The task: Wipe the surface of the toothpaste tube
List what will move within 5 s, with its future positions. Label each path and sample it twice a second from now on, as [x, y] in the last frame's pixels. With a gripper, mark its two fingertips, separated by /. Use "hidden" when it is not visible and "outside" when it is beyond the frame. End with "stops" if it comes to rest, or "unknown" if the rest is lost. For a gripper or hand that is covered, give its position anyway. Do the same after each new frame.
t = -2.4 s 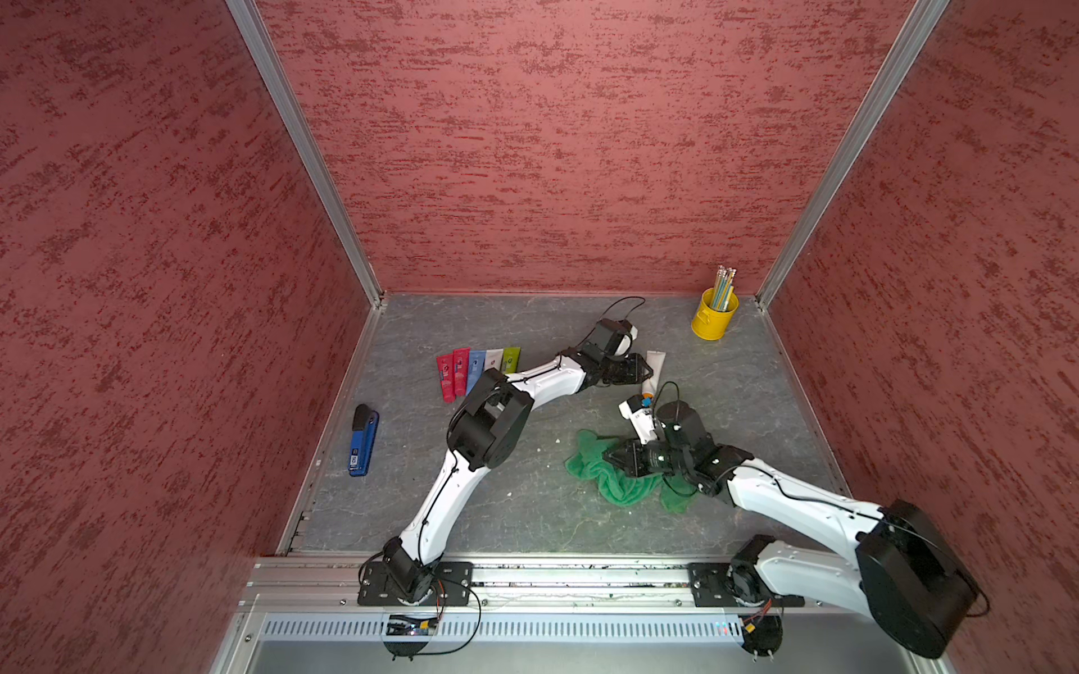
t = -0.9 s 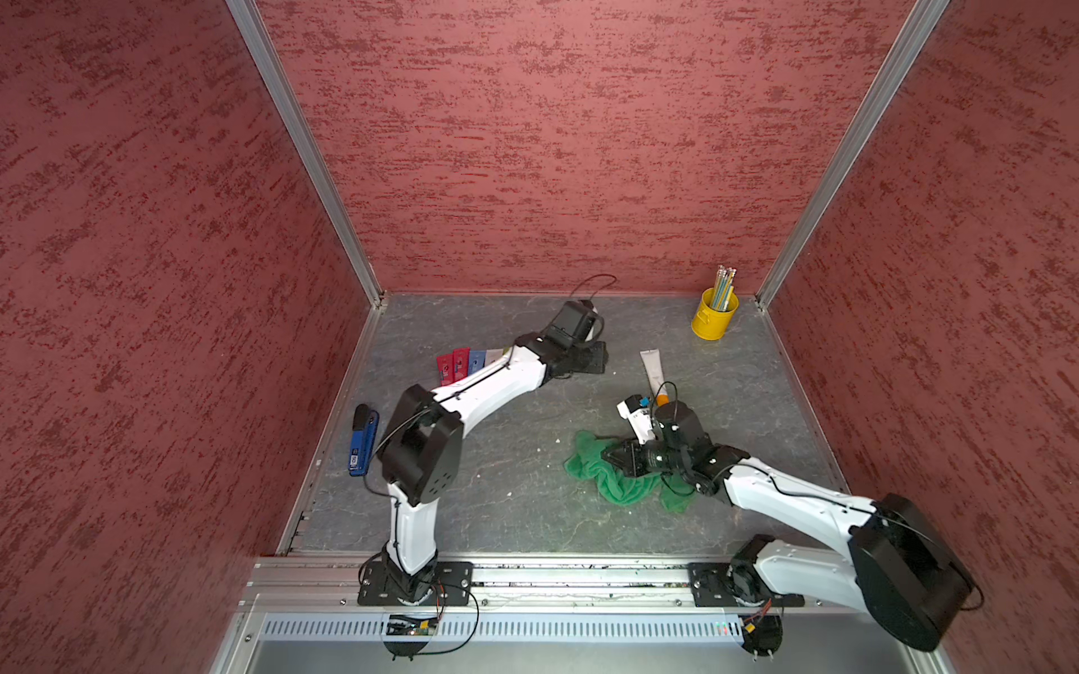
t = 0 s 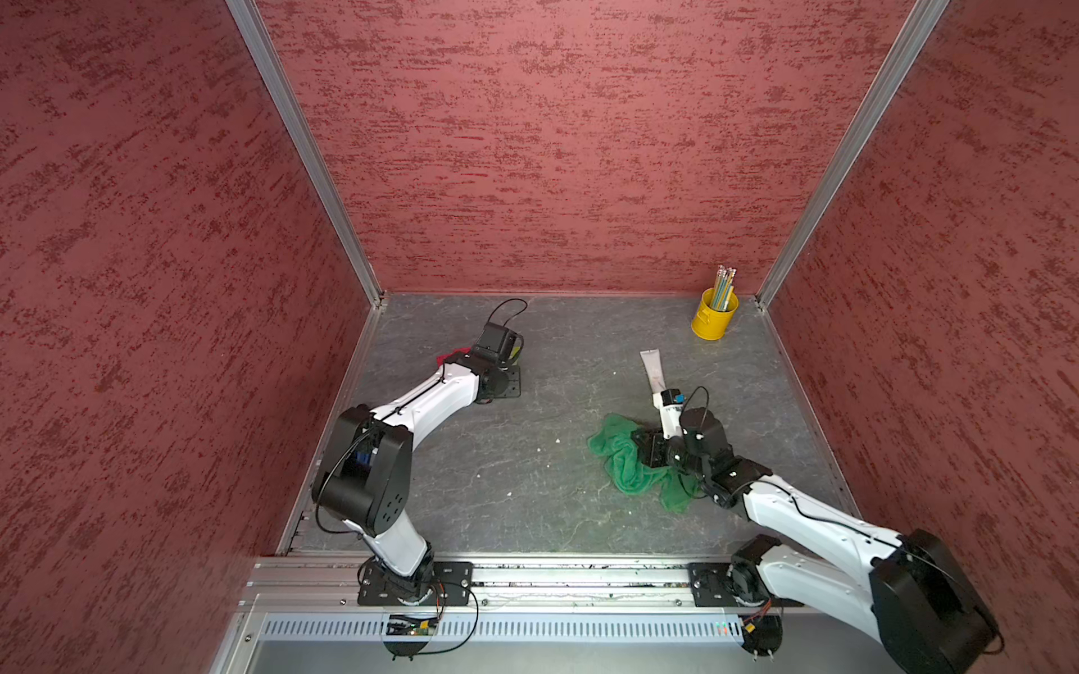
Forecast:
lime green toothpaste tube: [509, 374] hidden [512, 373] [531, 393] [580, 470] hidden hidden hidden [569, 479] stops
green cloth: [641, 462] [641, 462] [643, 461] [646, 457] [647, 445] [643, 458] [635, 459] [626, 461] stops
robot's left gripper: [498, 386]/[514, 385] [500, 379]/[516, 379] [503, 383]/[515, 383] [527, 404]/[536, 406] [566, 482]/[575, 489] [564, 484]/[582, 497] [558, 497]/[567, 503] stops
robot's right gripper: [634, 434]/[635, 434] [634, 435]/[635, 435] [635, 436]/[636, 436] [642, 427]/[643, 427] [629, 395]/[630, 396] [620, 434]/[622, 434] [594, 453]/[601, 452] [573, 469]/[574, 469] [597, 447]/[597, 447] [578, 471]/[579, 471] [596, 451]/[596, 451]

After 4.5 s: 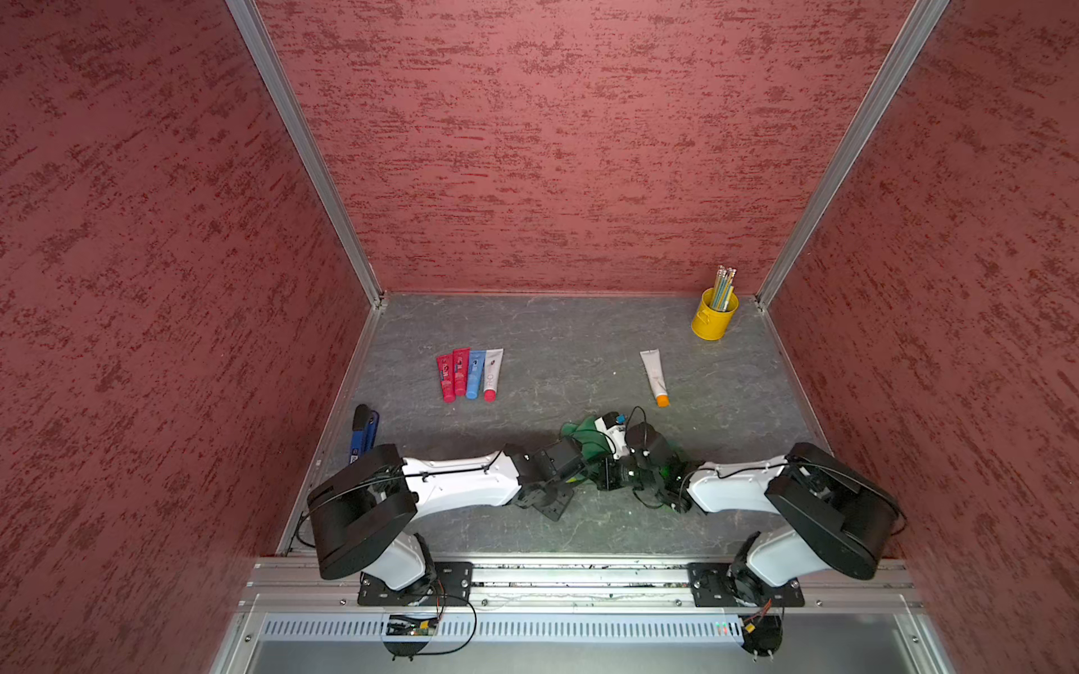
lime green toothpaste tube: [568, 479] [570, 477] hidden [570, 475] [570, 474] [575, 468] [576, 465] [577, 461] [578, 460] [577, 463] [567, 456]
green cloth: [617, 462] [620, 458] [610, 462] [623, 459] [617, 459] [631, 453] [634, 452] stops
robot's left gripper: [550, 495]/[559, 501] [552, 492]/[561, 498] [548, 495]/[557, 502] [554, 491]/[563, 498] [550, 494]/[559, 501] [554, 491]/[563, 497] [551, 495]/[560, 501] [552, 484]/[562, 490] [573, 480]/[594, 490] [564, 462]/[576, 461] [574, 467]/[580, 467]
robot's right gripper: [580, 470]/[580, 470] [594, 452]/[595, 452] [565, 468]/[566, 468] [596, 448]/[596, 448] [573, 477]/[574, 477] [600, 437]/[600, 437] [569, 470]/[569, 470] [617, 419]/[618, 419] [634, 439]/[635, 439] stops

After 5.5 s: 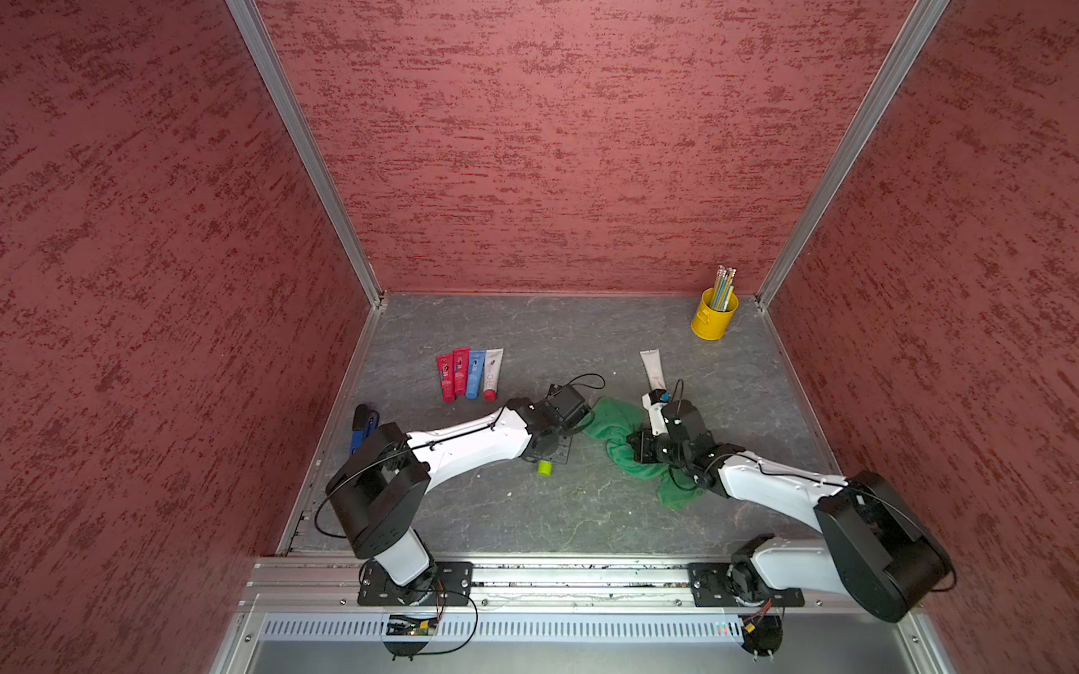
lime green toothpaste tube: [553, 445] [530, 441] [551, 448] [554, 448] [553, 445] hidden [574, 471] stops
robot's left gripper: [547, 447]/[550, 447] [522, 438]/[523, 440] [543, 447]/[553, 456] [525, 448]/[549, 455] [532, 472]/[547, 478] [547, 481]/[557, 486] [556, 486]/[565, 493] stops
robot's right gripper: [630, 439]/[630, 439] [629, 439]/[630, 439] [629, 439]/[630, 439] [629, 439]/[630, 439] [629, 439]/[629, 439] [626, 416]/[627, 416] [600, 442]/[601, 442] [576, 477]/[577, 477] [591, 444]/[592, 444] [570, 457]/[570, 457] [589, 439]/[590, 439]

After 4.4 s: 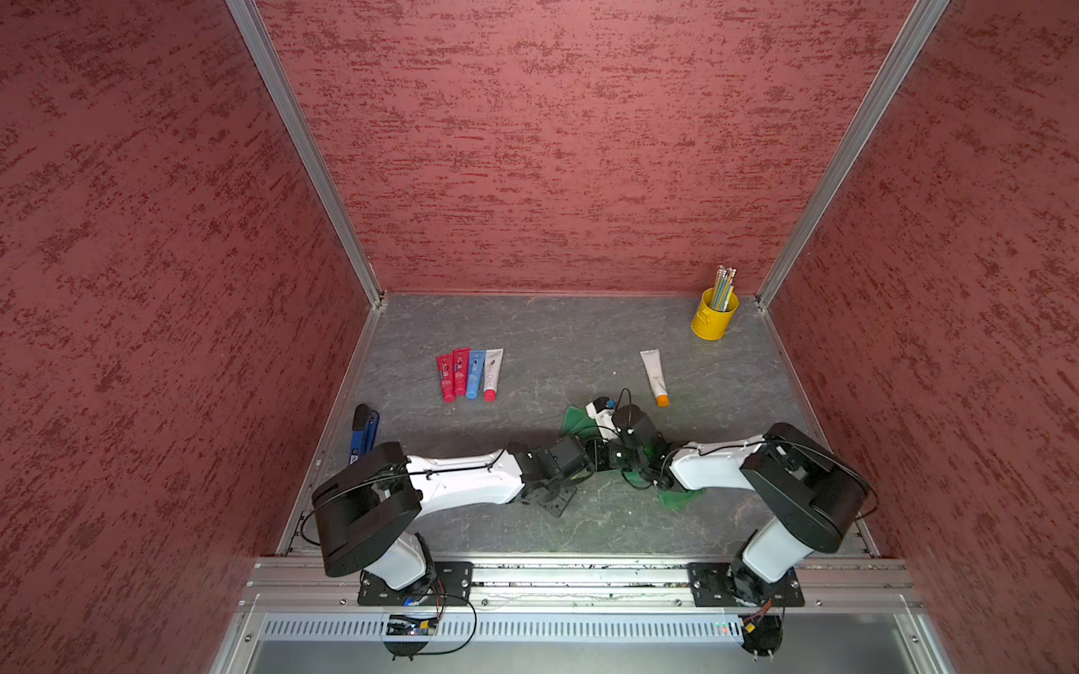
lime green toothpaste tube: [572, 473] [572, 473] [572, 473] [572, 473] [565, 463] [558, 439] [576, 382] [616, 374] [631, 374] stops
robot's left gripper: [552, 489]/[561, 496] [556, 488]/[565, 495] [554, 493]/[562, 500] [558, 491]/[567, 498] [555, 493]/[564, 500] [535, 460]/[545, 464] [568, 402]/[578, 403] [610, 396]/[619, 397] [618, 397]/[637, 398] [613, 381]/[634, 381] [629, 379]/[648, 378]
robot's right gripper: [572, 454]/[573, 454] [588, 439]/[588, 439] [571, 461]/[572, 461] [599, 445]/[600, 445] [578, 465]/[578, 464] [627, 440]/[627, 440] [612, 469]/[612, 469] [602, 460]/[602, 460] [595, 458]/[596, 458] stops

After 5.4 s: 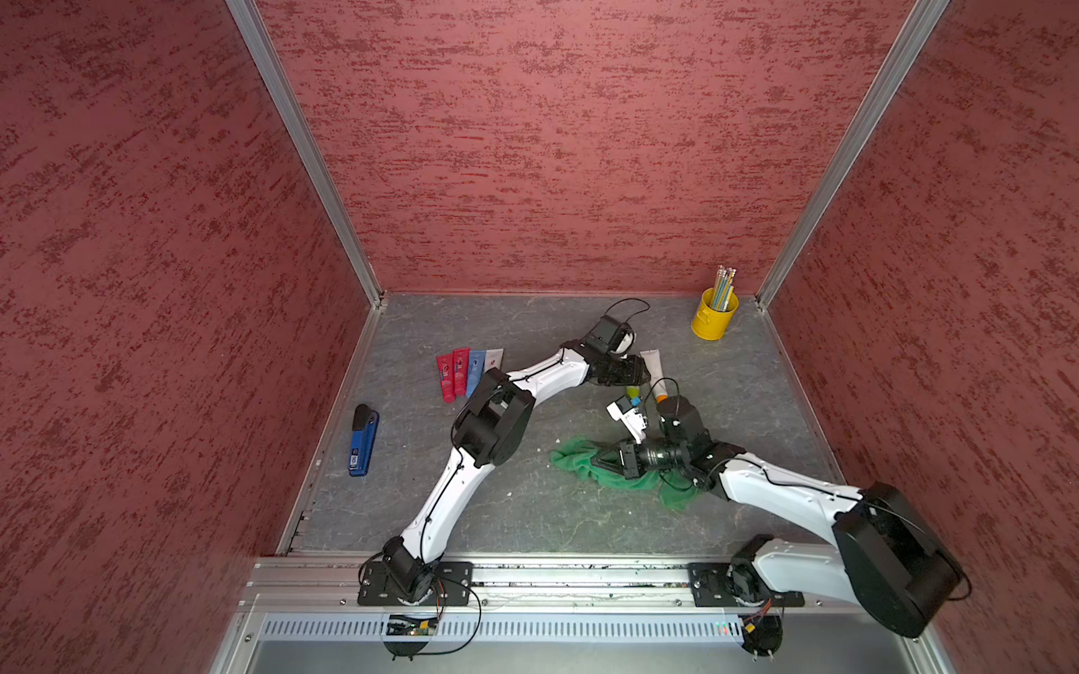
white tube with pink cap: [492, 374] [492, 374] [492, 374] hidden hidden [492, 374] [492, 374] hidden hidden [580, 467] [575, 471]
green cloth: [625, 470] [625, 470] [625, 470] [625, 470] [625, 470] [623, 472] [622, 472] [624, 470] [636, 462] stops
robot's left gripper: [632, 378]/[650, 378] [637, 378]/[655, 378] [626, 376]/[645, 376] [632, 378]/[650, 378] [594, 382]/[614, 383] [495, 375]/[515, 374] [480, 386]/[496, 385] [487, 392]/[497, 392] [549, 439]/[559, 445] [549, 484]/[558, 491] [555, 488]/[564, 496]
robot's right gripper: [592, 461]/[592, 460] [592, 461]/[592, 460] [592, 461]/[592, 461] [591, 461]/[592, 461] [591, 460]/[592, 460] [589, 465]/[590, 465] [589, 466]/[589, 466] [589, 466]/[589, 466] [621, 431]/[621, 431] [634, 401]/[634, 401] [597, 438]/[597, 438]

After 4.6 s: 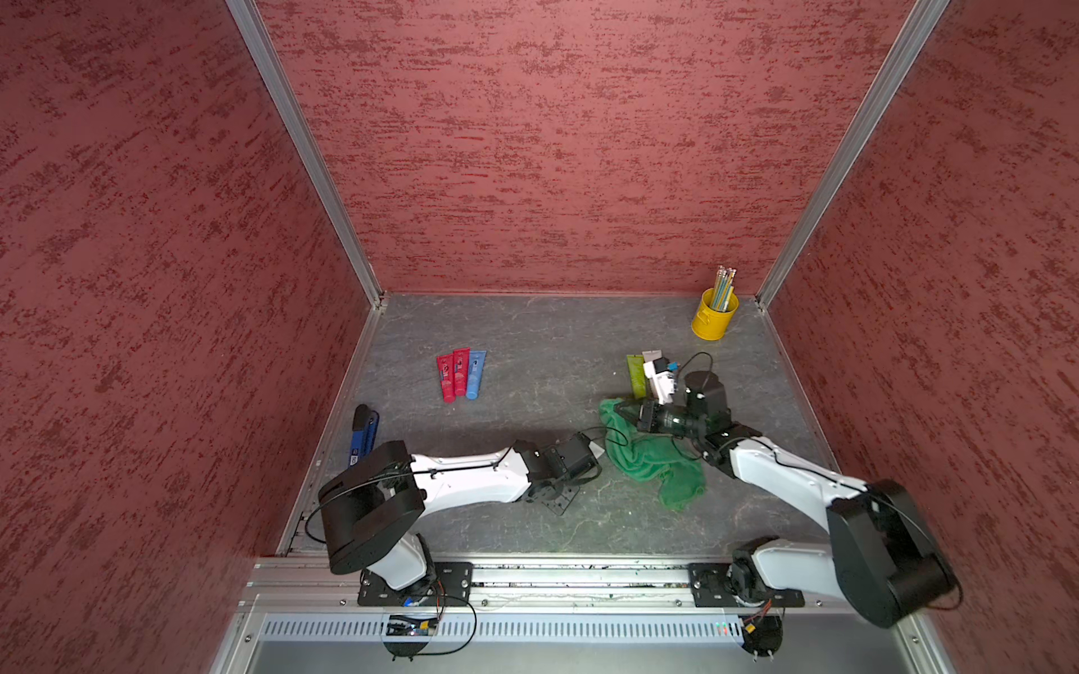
green cloth: [649, 452] [637, 455] [622, 460] stops
robot's right gripper: [616, 407]/[617, 407] [595, 443]/[595, 443] [573, 464]/[574, 464] [606, 429]/[607, 429] [577, 462]/[578, 462] [597, 448]/[597, 448] [590, 453]/[591, 453] [580, 468]/[581, 468] [595, 447]/[596, 447] [567, 463]/[568, 463] [587, 444]/[588, 444]

